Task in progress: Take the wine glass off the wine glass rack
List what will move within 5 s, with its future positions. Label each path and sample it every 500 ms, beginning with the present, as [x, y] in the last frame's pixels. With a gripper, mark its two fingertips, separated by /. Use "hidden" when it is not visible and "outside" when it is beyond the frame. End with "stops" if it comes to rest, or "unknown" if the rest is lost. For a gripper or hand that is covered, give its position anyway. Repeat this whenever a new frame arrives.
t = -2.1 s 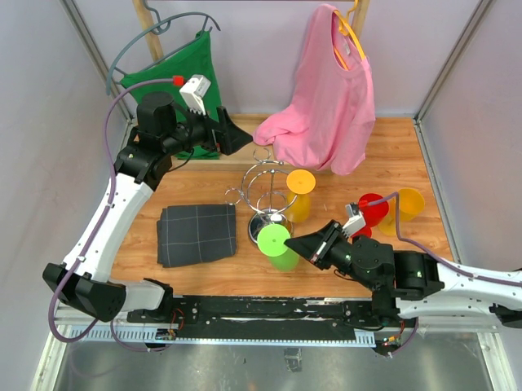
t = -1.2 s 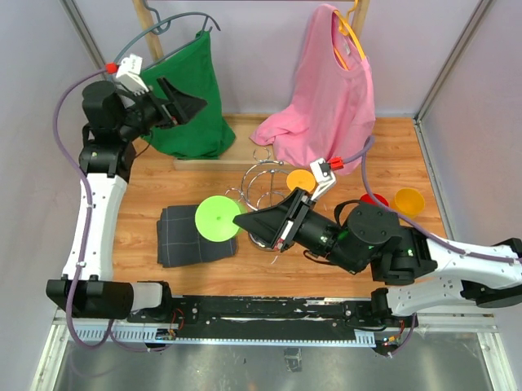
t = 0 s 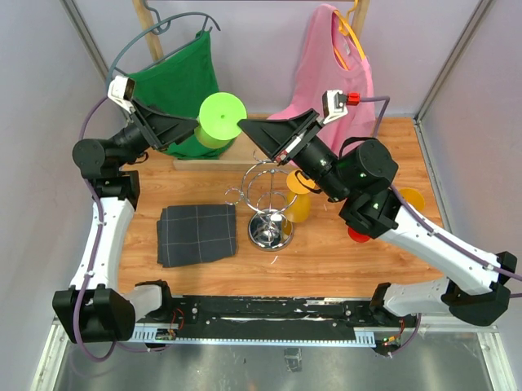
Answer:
green plastic wine glass: [220, 120] [227, 107] [219, 107] [219, 110] [197, 115] [188, 95] [222, 87] [296, 117] [354, 182] [356, 220] [350, 236]
robot's left gripper: [203, 122]/[197, 119] [202, 119]/[195, 117] [203, 116]/[195, 116] [200, 110]/[193, 112] [194, 114]/[194, 114] [186, 97]/[186, 98] [217, 76]/[217, 76] [299, 127]/[299, 128] [347, 191]/[348, 192] [353, 226]/[353, 227] [350, 249]/[351, 250]
robot's right gripper: [241, 121]/[241, 121] [255, 111]/[254, 111] [247, 110]/[246, 111] [267, 114]/[266, 115] [255, 113]/[255, 114] [276, 133]/[274, 138] [360, 164]/[361, 164] [323, 87]/[360, 84] [445, 98]/[496, 112] [475, 126]/outside [465, 134]/[516, 151]

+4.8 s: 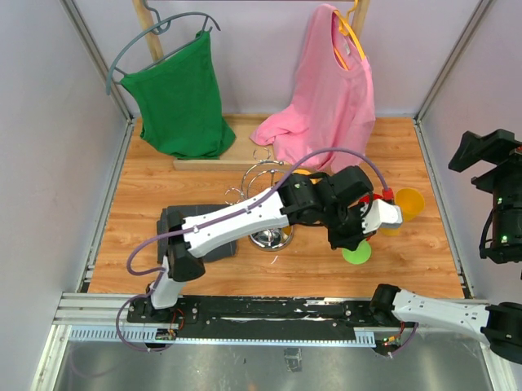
green plastic wine glass: [354, 237] [343, 234] [340, 226] [338, 221] stops
robot's left gripper: [355, 247]/[355, 248] [346, 246]/[346, 246] [340, 234]/[340, 235] [340, 229]/[341, 233] [339, 219]/[343, 243] [342, 205]/[347, 235] [343, 166]/[354, 201] [211, 97]/[241, 118] [187, 149]/[217, 161] [187, 156]/[215, 160] [198, 155]/[223, 157]
robot's right gripper: [467, 131]/[518, 148] [471, 139]/[520, 156] [473, 140]/[520, 157] [478, 142]/outside [474, 142]/[520, 160] [462, 139]/[510, 155] [436, 128]/[483, 141] [287, 102]/[329, 101] [297, 124]/[318, 139] [313, 167]/[328, 184] [312, 179]/[324, 197]

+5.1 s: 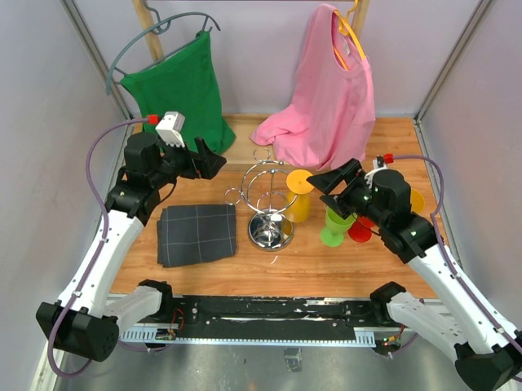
yellow plastic wine glass: [299, 195] [299, 195] [299, 195] [304, 192] [309, 189] [315, 185] [325, 168] [337, 150] [322, 112] [300, 89] [291, 86]
robot's left gripper: [200, 155]/[224, 158] [203, 154]/[227, 158] [204, 154]/[228, 157] [206, 153]/[229, 157] [208, 151]/[231, 155] [209, 150]/[232, 154] [211, 143]/[233, 147] [216, 137]/[236, 142] [240, 130]/[243, 127] [251, 119]/[245, 111] [253, 101]/[244, 95]
robot's right gripper: [310, 178]/[322, 195] [308, 177]/[317, 191] [310, 180]/[313, 187] [313, 183]/[313, 184] [319, 180]/[319, 180] [325, 178]/[325, 178] [337, 163]/[337, 163] [351, 154]/[351, 155] [337, 112]/[337, 112] [330, 98]/[330, 98] [318, 95]/[318, 95]

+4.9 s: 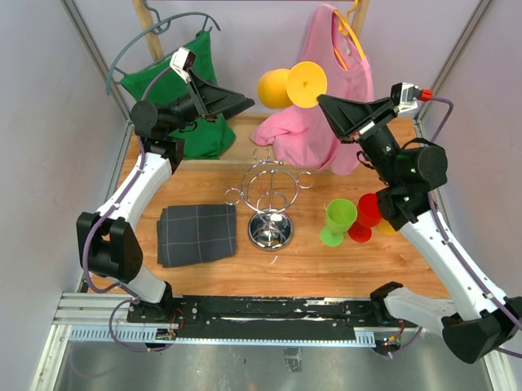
yellow plastic wine glass: [292, 86] [282, 86] [296, 86] [279, 93] [272, 96] [255, 95] [239, 101] [253, 89] [261, 102] [291, 139] [320, 183]
robot's left gripper: [253, 101]/[244, 95] [252, 97]/[242, 92] [248, 99]/[239, 94] [248, 99]/[239, 94] [248, 98]/[240, 93] [237, 94]/[233, 92] [234, 98]/[234, 98] [244, 89]/[244, 89] [260, 107]/[261, 107] [286, 139]/[286, 140] [321, 208]/[321, 209]
robot's right gripper: [321, 95]/[320, 96] [303, 97]/[303, 97] [324, 100]/[324, 100] [304, 103]/[304, 103] [297, 107]/[296, 108] [299, 105]/[298, 105] [293, 118]/[293, 119] [314, 139]/[327, 138] [315, 145]/[344, 132] [339, 157]/[376, 144] [423, 170]/[469, 177]

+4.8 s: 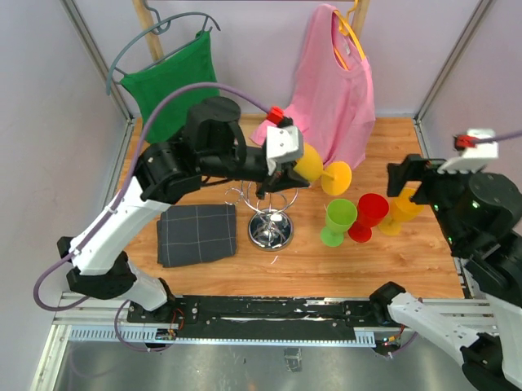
yellow plastic wine glass: [316, 167] [329, 221] [326, 247] [319, 239] [314, 236] stops
robot's left gripper: [311, 183]/[311, 184] [338, 252]/[338, 253] [329, 266]/[329, 266] [323, 255]/[323, 255] [319, 250]/[319, 250] [318, 252]/[318, 252] [319, 245]/[319, 256] [317, 239]/[317, 258] [340, 204]/[340, 228] [225, 67]/[251, 92] [148, 128]/[176, 135]
robot's right gripper: [390, 162]/[433, 163] [448, 179]/[496, 194] [459, 187]/[507, 204] [466, 190]/[514, 208] [469, 190]/[518, 208] [475, 191]/outside [479, 191]/outside [474, 188]/outside [457, 168]/[505, 184] [380, 110]/[425, 114] [371, 169]/[408, 174]

